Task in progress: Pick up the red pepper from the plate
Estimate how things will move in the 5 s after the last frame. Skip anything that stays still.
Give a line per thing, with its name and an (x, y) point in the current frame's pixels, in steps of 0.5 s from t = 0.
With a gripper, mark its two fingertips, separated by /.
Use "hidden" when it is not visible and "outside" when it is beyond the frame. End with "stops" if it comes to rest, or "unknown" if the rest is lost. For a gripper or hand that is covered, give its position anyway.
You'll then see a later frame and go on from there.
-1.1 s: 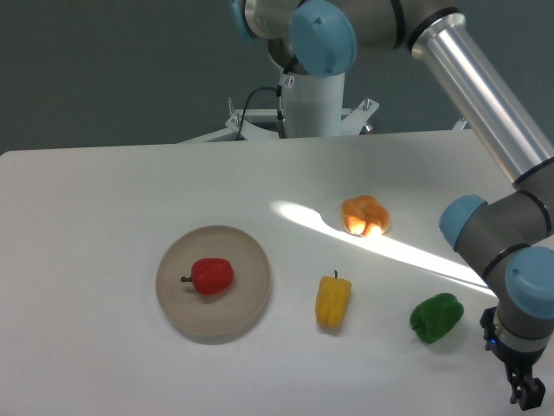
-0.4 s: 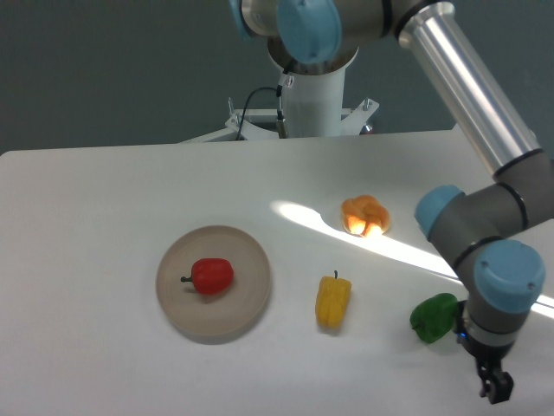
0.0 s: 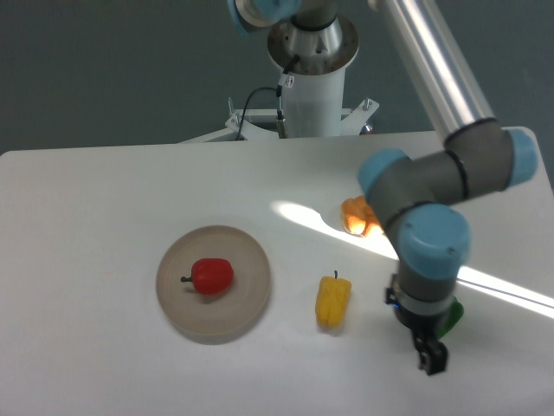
red pepper: (211, 276) (211, 276) (211, 276) (211, 276) (211, 276) (211, 276) (211, 276) (211, 276) (212, 276) (237, 280) (297, 283)
robot gripper: (435, 370)/(422, 344) (336, 319)/(322, 292) (257, 292)/(243, 264) (232, 293)/(219, 265) (229, 294)/(215, 265) (225, 295)/(211, 266) (222, 296)/(209, 266) (220, 296)/(208, 268) (219, 296)/(208, 269) (246, 301)/(234, 273) (309, 305)/(297, 277)

